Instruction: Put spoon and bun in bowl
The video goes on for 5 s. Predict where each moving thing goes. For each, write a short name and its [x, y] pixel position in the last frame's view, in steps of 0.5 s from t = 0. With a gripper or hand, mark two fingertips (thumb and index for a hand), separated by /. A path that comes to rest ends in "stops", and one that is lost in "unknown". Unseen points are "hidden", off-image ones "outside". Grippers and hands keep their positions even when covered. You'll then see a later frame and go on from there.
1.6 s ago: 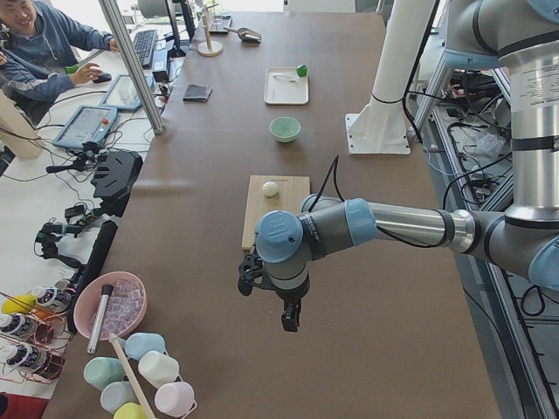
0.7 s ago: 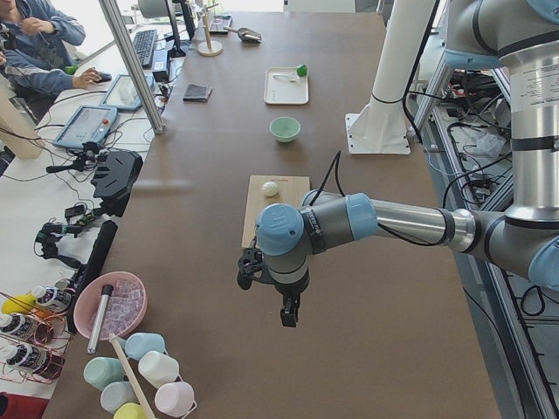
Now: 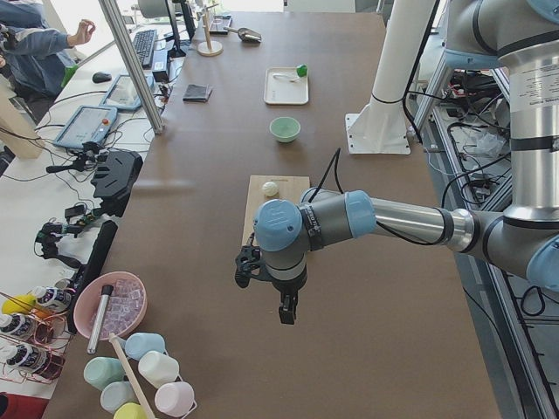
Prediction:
white spoon: [286, 77] [286, 77] [286, 77] [286, 77] [286, 77] [286, 77] [286, 77] [286, 76] [286, 76] [287, 79] [289, 90]
left gripper: [286, 324]/[288, 317] [286, 323]/[288, 316] [285, 322]/[287, 315] [285, 320]/[286, 314] [284, 319]/[286, 313] [283, 318]/[285, 312] [281, 314]/[283, 308] [273, 298]/[275, 292] [265, 282]/[266, 276] [258, 265]/[259, 260] [255, 246]/[256, 242]
right gripper: outside outside outside [268, 59]/[273, 51] [271, 66]/[275, 60] [275, 73]/[277, 68] [277, 78]/[279, 74] [277, 77]/[279, 74] [277, 76]/[279, 74] [278, 79]/[280, 76] [281, 90]/[283, 88]

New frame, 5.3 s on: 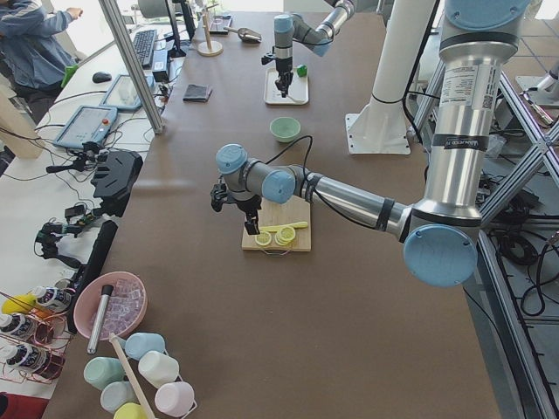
white spoon: [290, 98] [287, 108] [284, 118] [279, 123] stops
white bun: hidden hidden [270, 189] hidden hidden [270, 189] [270, 188] [271, 186] [278, 169] [289, 142] [292, 133]
left gripper: [252, 234]/[254, 230] [256, 223]/[257, 219] [259, 212]/[260, 208] [269, 205]/[268, 201] [274, 200]/[271, 196] [276, 195]/[272, 191] [274, 191]/[271, 187] [272, 188]/[270, 184] [279, 169]/[276, 165] [292, 141]/[288, 138] [294, 134]/[290, 130]
right gripper: [283, 97]/[286, 95] [279, 104]/[282, 102] [275, 110]/[278, 109] [270, 113]/[276, 111] [265, 108]/[274, 104] [259, 100]/[272, 94] [257, 94]/[271, 87] [256, 86]/[269, 79] [256, 79]/[269, 72] [259, 73]/[270, 66] [259, 71]/[270, 64]
hand on the left: [79, 14]/[82, 10] [71, 49]/[74, 48] [63, 83]/[66, 85] outside outside outside outside outside outside outside outside

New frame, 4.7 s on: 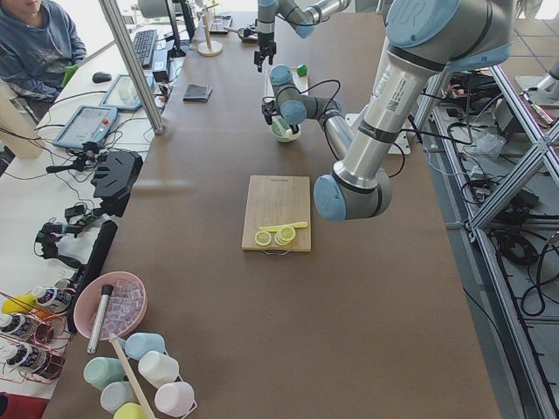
left gripper: [296, 133]/[292, 129] [293, 134]/[289, 130] [289, 135]/[286, 130] [281, 145]/[280, 138] [260, 180]/[265, 166] [239, 215]/[249, 194] [234, 241]/[244, 222] [233, 257]/[241, 242] [231, 264]/[238, 251] [229, 271]/[235, 261] [228, 275]/[233, 266]
right gripper: [259, 72]/[271, 65] [259, 70]/[270, 63] [258, 69]/[269, 62] [258, 64]/[267, 57] [257, 50]/[264, 43] [257, 36]/[261, 29] [261, 23]/[264, 18] [265, 15]/[267, 13] [268, 15]/[270, 13] stops

